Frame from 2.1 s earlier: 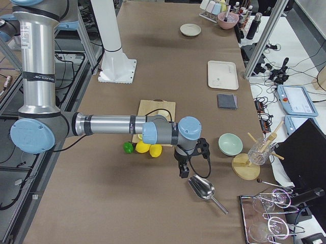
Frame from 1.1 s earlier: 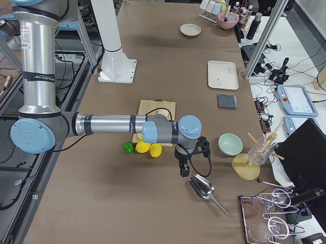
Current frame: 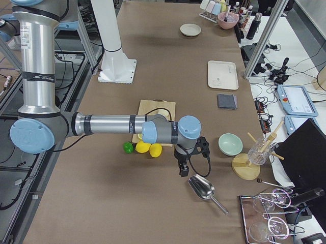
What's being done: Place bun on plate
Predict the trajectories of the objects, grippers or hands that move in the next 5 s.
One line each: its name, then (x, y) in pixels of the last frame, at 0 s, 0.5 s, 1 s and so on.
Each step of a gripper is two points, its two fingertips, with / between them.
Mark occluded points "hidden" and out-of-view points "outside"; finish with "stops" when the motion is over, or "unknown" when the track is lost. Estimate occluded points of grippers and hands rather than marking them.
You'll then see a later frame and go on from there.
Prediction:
round cream plate: (191, 30) (191, 30) (191, 30) (191, 30) (189, 30) (191, 31) (190, 39) (183, 54) (176, 66) (174, 69) (173, 71)
robot's left gripper: (177, 0)/(176, 4) (185, 10)/(185, 14) (186, 21)/(186, 25) (186, 24)/(186, 28) (186, 27)/(186, 27) (188, 27)/(188, 27) (186, 31)/(186, 31) (178, 50)/(178, 50) (171, 61)/(171, 61) (169, 63)/(169, 64) (168, 64)/(168, 64)
robot's right gripper: (177, 156)/(181, 173) (176, 155)/(180, 173) (177, 152)/(180, 169) (178, 151)/(181, 168) (178, 150)/(181, 167) (180, 138)/(184, 154) (178, 118)/(181, 132) (172, 108)/(172, 120) (165, 106)/(164, 118) (162, 106)/(160, 117) (163, 107)/(162, 117)

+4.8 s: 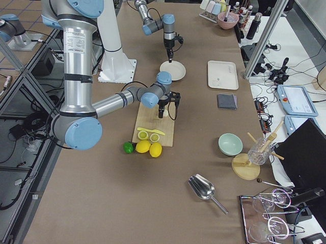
pale steamed bun: (163, 113) (163, 113) (165, 111) (167, 108) (171, 95) (176, 78) (175, 73) (172, 72) stops
robot's left gripper: (168, 64)/(169, 64) (168, 64)/(168, 64) (168, 62)/(169, 64) (168, 59)/(170, 62) (169, 54)/(172, 57) (172, 38)/(173, 42) (176, 23)/(175, 27) (176, 21)/(176, 25) (177, 21)/(176, 25) (177, 21)/(177, 25) (177, 17)/(177, 21)
robot's right gripper: (162, 107)/(161, 118) (163, 108)/(162, 118) (164, 110)/(163, 118) (166, 110)/(166, 113) (174, 93)/(174, 95) (177, 75)/(177, 78) (175, 71)/(175, 73) (172, 72)/(172, 75) (172, 73)/(172, 77) (172, 70)/(173, 77) (178, 69)/(179, 78)

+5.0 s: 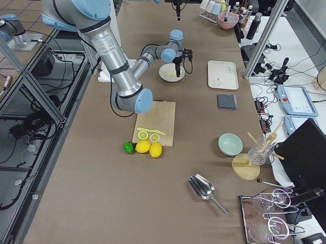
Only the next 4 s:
robot's left gripper: (177, 18)/(177, 22) (179, 7)/(178, 11) (173, 1)/(172, 5) (172, 1)/(171, 5) outside/(172, 4) outside/(171, 3) outside/(171, 2) outside outside
robot's right gripper: (177, 69)/(178, 77) (186, 89)/(189, 99) (185, 125)/(189, 139) (177, 158)/(183, 174) (174, 169)/(179, 186) (177, 168)/(182, 186) (182, 165)/(187, 183) (180, 167)/(185, 185) (180, 167)/(184, 185)

